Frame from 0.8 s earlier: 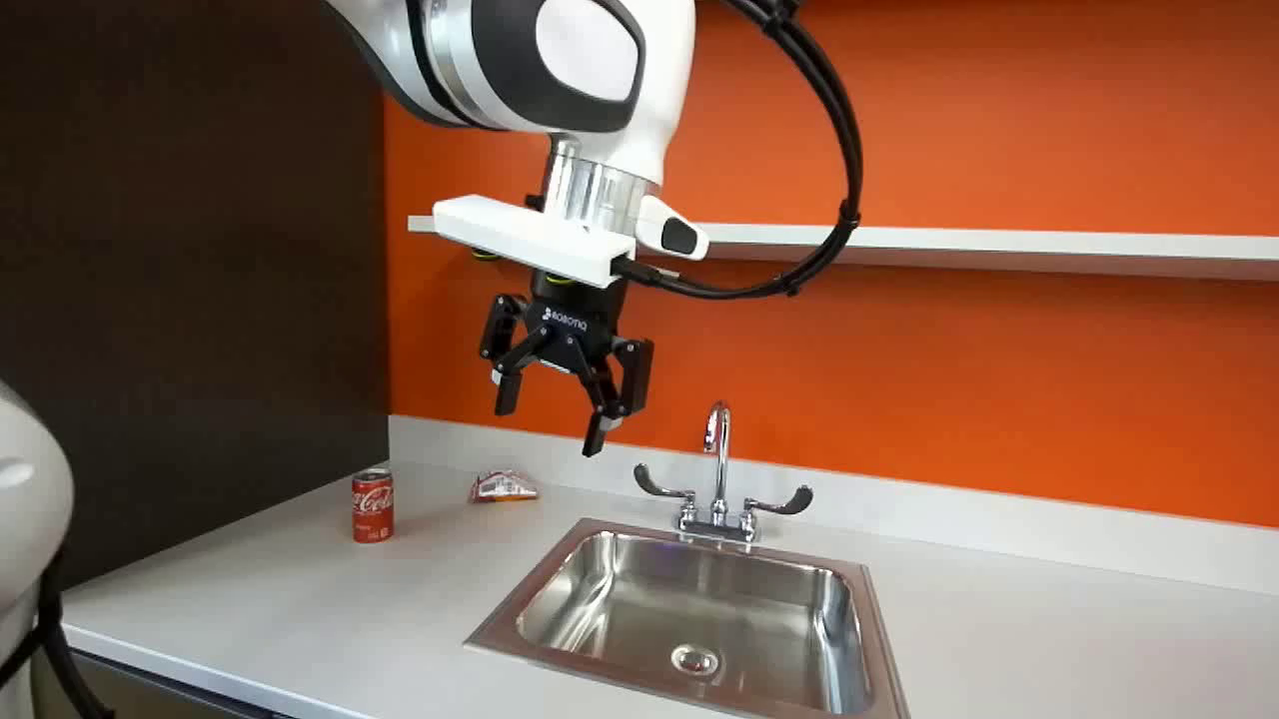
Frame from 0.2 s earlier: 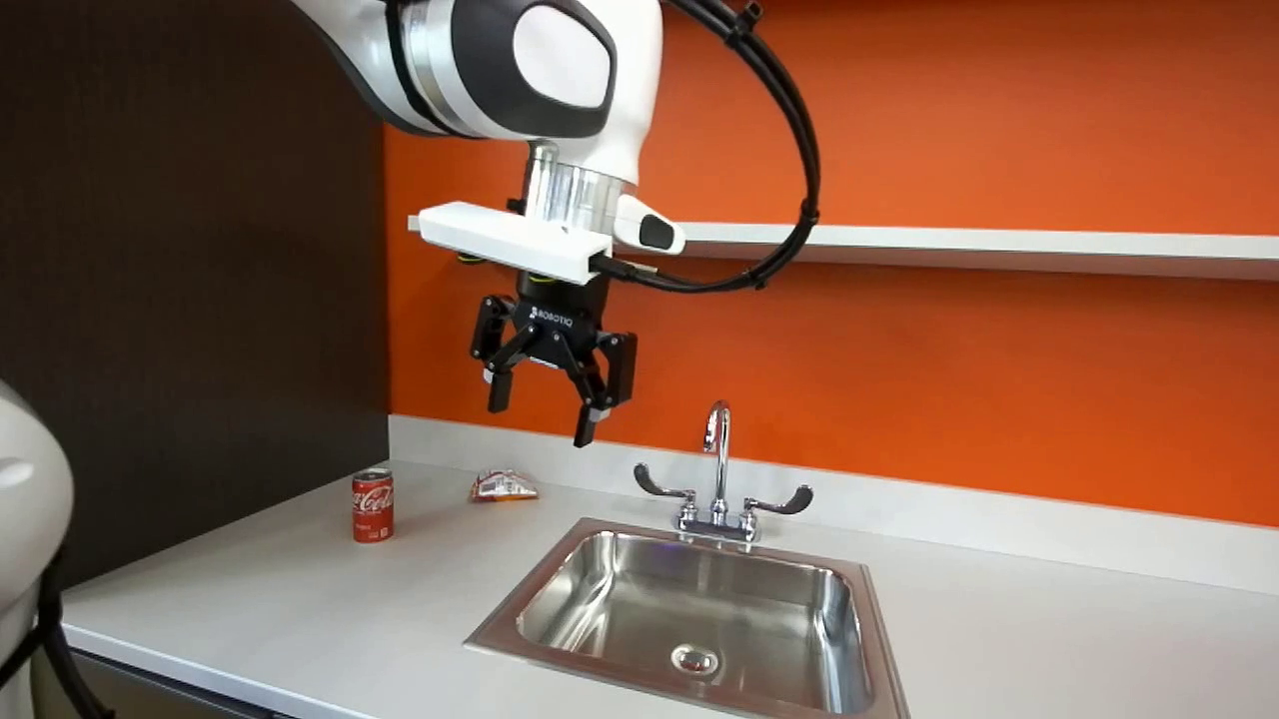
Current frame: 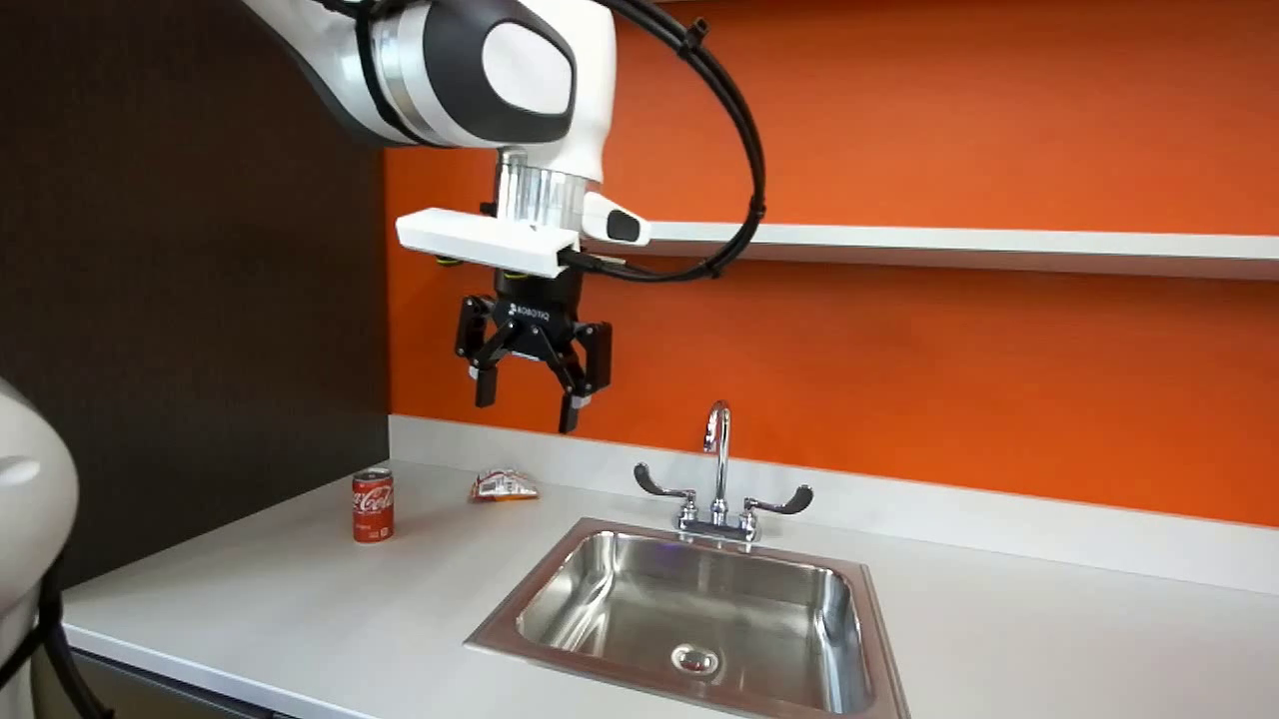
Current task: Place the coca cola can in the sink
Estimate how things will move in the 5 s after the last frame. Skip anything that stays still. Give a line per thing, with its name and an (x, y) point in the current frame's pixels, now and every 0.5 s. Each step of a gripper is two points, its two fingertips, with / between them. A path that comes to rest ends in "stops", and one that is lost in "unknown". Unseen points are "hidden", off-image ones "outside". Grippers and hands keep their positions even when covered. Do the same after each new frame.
gripper: (568, 431)/(489, 409) (503, 409)/(430, 399) (456, 425)/(386, 419) (438, 440)/(373, 433) (428, 459)/(368, 451) (413, 465)/(359, 456) (397, 476)/(346, 467) (393, 475)/(342, 466) (393, 480)/(344, 470) (397, 488)/(349, 478) (399, 492)/(354, 482)

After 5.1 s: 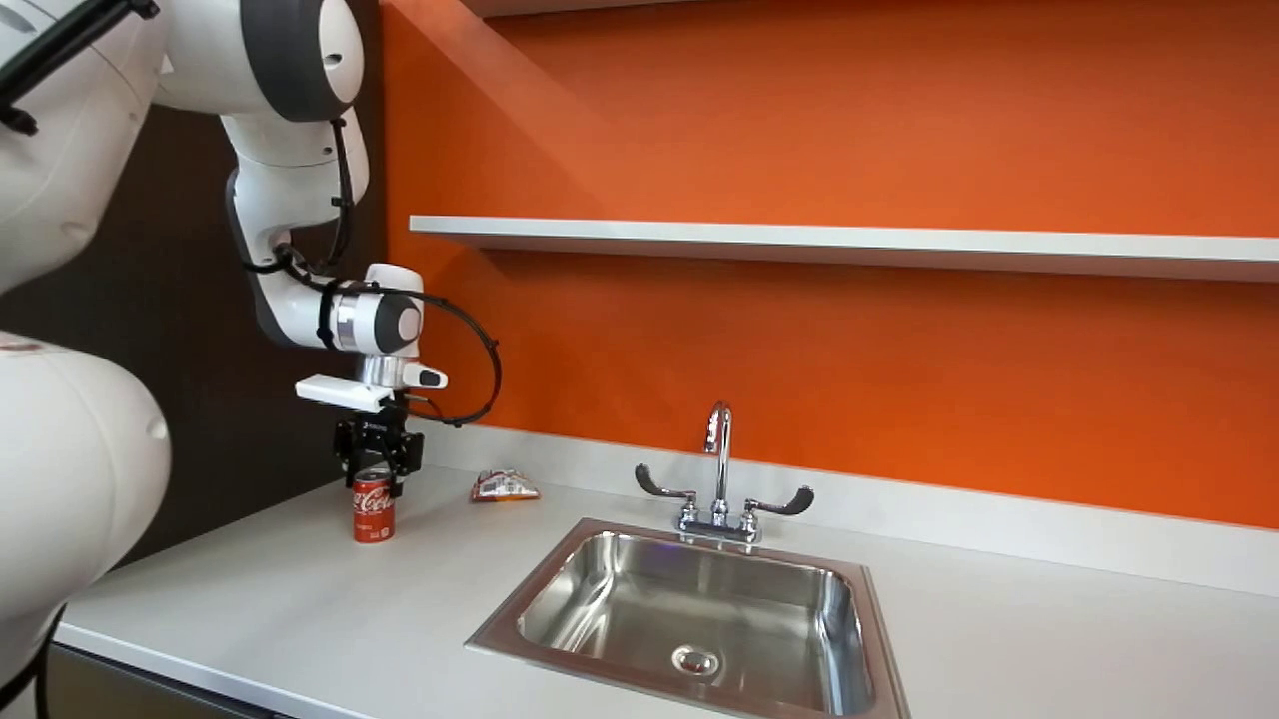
red Coca-Cola can: (372, 507) (379, 505) (408, 473) (467, 487) (536, 519) (606, 551) (621, 581) (622, 611) (624, 641) stops
gripper: (397, 493)/(355, 484) (396, 495)/(365, 488) (422, 463)/(392, 457) (490, 452)/(462, 445) (588, 482)/(563, 470) (630, 541)/(606, 524) (634, 600)/(612, 579) (634, 642)/(613, 616) (634, 656)/(614, 629) (637, 657)/(613, 626) (650, 643)/(618, 604)

